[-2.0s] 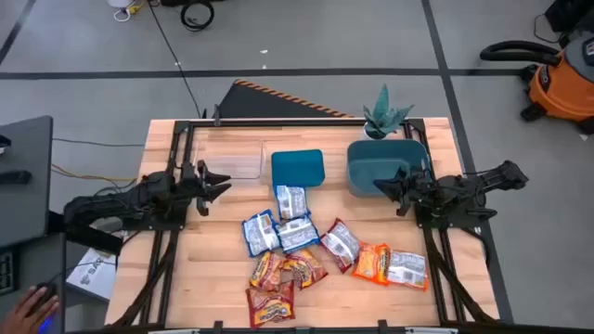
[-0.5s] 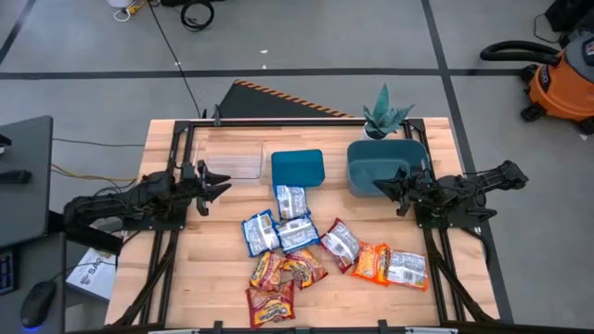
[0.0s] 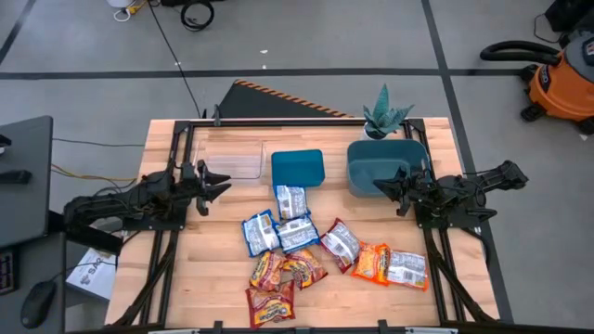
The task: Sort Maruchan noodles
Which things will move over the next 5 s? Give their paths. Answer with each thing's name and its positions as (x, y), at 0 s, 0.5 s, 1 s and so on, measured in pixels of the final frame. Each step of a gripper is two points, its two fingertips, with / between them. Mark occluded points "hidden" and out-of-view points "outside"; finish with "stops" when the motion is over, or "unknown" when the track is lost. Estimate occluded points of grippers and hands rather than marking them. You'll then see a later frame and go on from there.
robot's left gripper: (230, 178)/(231, 184) (228, 172)/(227, 178) (227, 171)/(227, 177) (224, 166)/(225, 173) (226, 168)/(227, 175) (227, 169)/(228, 176) (228, 171)/(229, 178) (229, 172)/(230, 179) (228, 170)/(230, 176) (228, 170)/(230, 177) (221, 158)/(224, 164)
robot's right gripper: (373, 182)/(373, 182) (375, 179)/(375, 178) (380, 173)/(380, 173) (380, 175)/(380, 174) (383, 176)/(382, 175) (381, 169)/(380, 168) (352, 175)/(352, 174) (328, 181)/(328, 180) (309, 186)/(309, 185) (312, 220)/(312, 212) (328, 228)/(330, 221)

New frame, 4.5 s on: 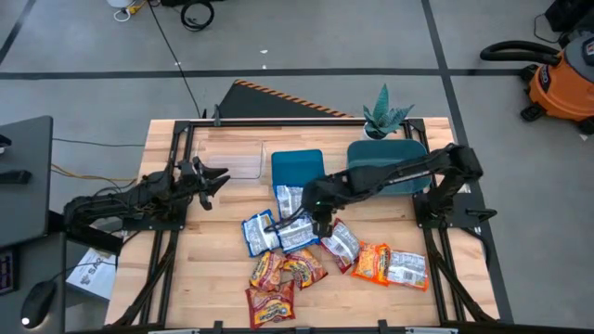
blue and white noodle packet: (291, 202) (291, 202) (291, 202) (291, 201) (290, 200) (289, 198) (291, 187) (310, 165) (324, 184) (324, 193) (324, 193)
robot's left gripper: (228, 170)/(230, 177) (221, 158)/(224, 164) (222, 160)/(225, 166) (229, 173)/(230, 179) (231, 177)/(232, 183) (230, 175)/(232, 181) (230, 174)/(232, 180) (230, 174)/(232, 181) (231, 175)/(232, 181) (230, 172)/(232, 179) (229, 170)/(231, 176)
robot's right gripper: (312, 220)/(312, 212) (328, 228)/(330, 221) (302, 204)/(305, 197) (298, 205)/(297, 196) (299, 202)/(299, 195) (299, 201)/(298, 200) (292, 193)/(292, 193) (328, 160)/(328, 160) (354, 151)/(354, 151) (335, 174)/(337, 170) (303, 177)/(306, 170)

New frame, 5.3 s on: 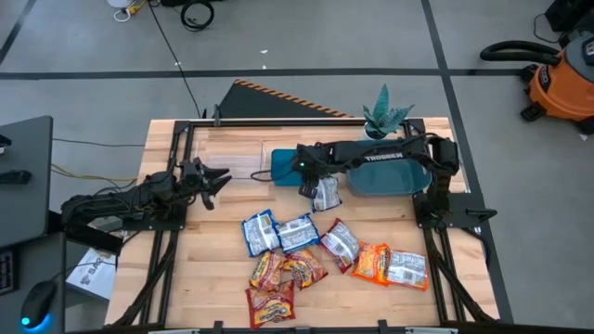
blue and white noodle packet: (324, 193) (327, 186) (330, 179) (342, 166) (363, 160) hidden hidden (374, 171) stops
blue and white noodle packet: (297, 234) (297, 234) (297, 234) (297, 234) (297, 234) (297, 234) (297, 234) (297, 234) (297, 234) (299, 225) (309, 207)
robot's left gripper: (229, 171)/(231, 177) (229, 172)/(232, 178) (229, 171)/(232, 178) (229, 171)/(231, 178) (229, 171)/(231, 177) (229, 171)/(231, 177) (227, 167)/(230, 173) (222, 159)/(226, 166) (225, 163)/(228, 169) stops
robot's right gripper: (303, 179)/(306, 172) (309, 178)/(309, 178) (316, 173)/(316, 173) (342, 144)/(343, 144) (370, 144)/(370, 143) (366, 159)/(368, 157) (356, 178)/(360, 174) (307, 217)/(308, 212) (296, 230)/(295, 223) (303, 231)/(303, 228) (312, 203)/(312, 202)

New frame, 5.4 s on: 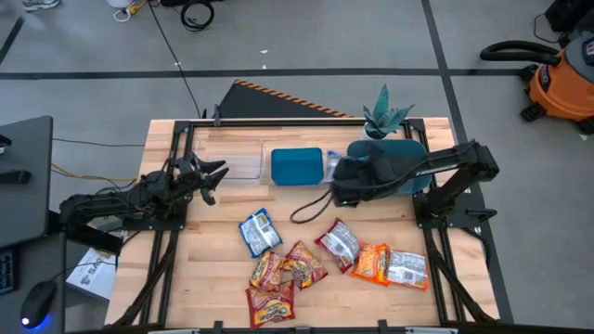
blue and white noodle packet: (344, 168) (375, 164) (370, 173) hidden (368, 176) stops
robot's right gripper: (353, 169)/(353, 169) (381, 161)/(381, 160) (362, 165)/(364, 163) (326, 171)/(330, 165) (291, 186)/(292, 179) (262, 218)/(262, 210) (267, 246)/(265, 239) (277, 249)/(275, 242) (278, 243)/(277, 242) (277, 229)/(276, 228) (280, 241)/(279, 238)

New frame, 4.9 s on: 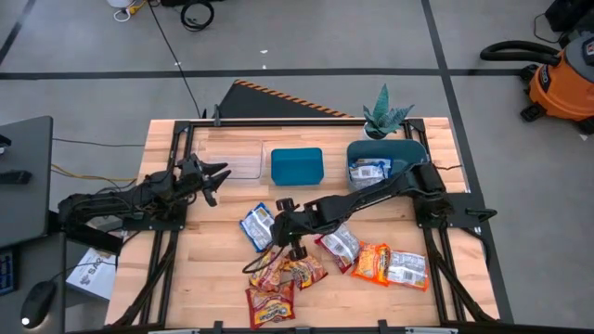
robot's right gripper: (278, 237)/(277, 235) (280, 240)/(279, 235) (278, 239)/(276, 235) (284, 232)/(283, 229) (279, 221)/(279, 220) (278, 230)/(277, 227) (273, 227)/(273, 220) (270, 232)/(270, 224) (270, 235)/(270, 225) (267, 236)/(267, 227) (267, 228)/(267, 228)

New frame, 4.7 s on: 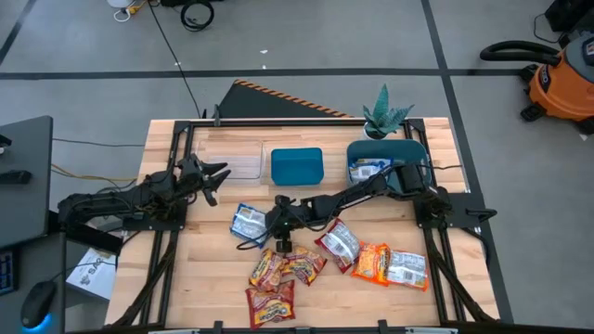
blue and white noodle packet: (251, 225) (257, 222) (272, 212) (310, 186) (358, 163) (367, 166) stops
robot's left gripper: (228, 165)/(231, 171) (228, 165)/(231, 171) (228, 165)/(231, 171) (228, 165)/(231, 171) (228, 165)/(231, 172) (228, 165)/(231, 172) (233, 181)/(233, 189) (234, 182)/(233, 189) (232, 174)/(233, 180) (229, 167)/(231, 172) (229, 167)/(231, 172)
robot's right gripper: (267, 233)/(267, 225) (267, 228)/(267, 227) (271, 209)/(271, 208) (309, 180)/(309, 180) (365, 153)/(365, 152) (378, 160)/(379, 159) (376, 168)/(381, 162) (367, 172)/(372, 166) (340, 223)/(340, 216) (361, 248)/(361, 241) (361, 248)/(361, 241)

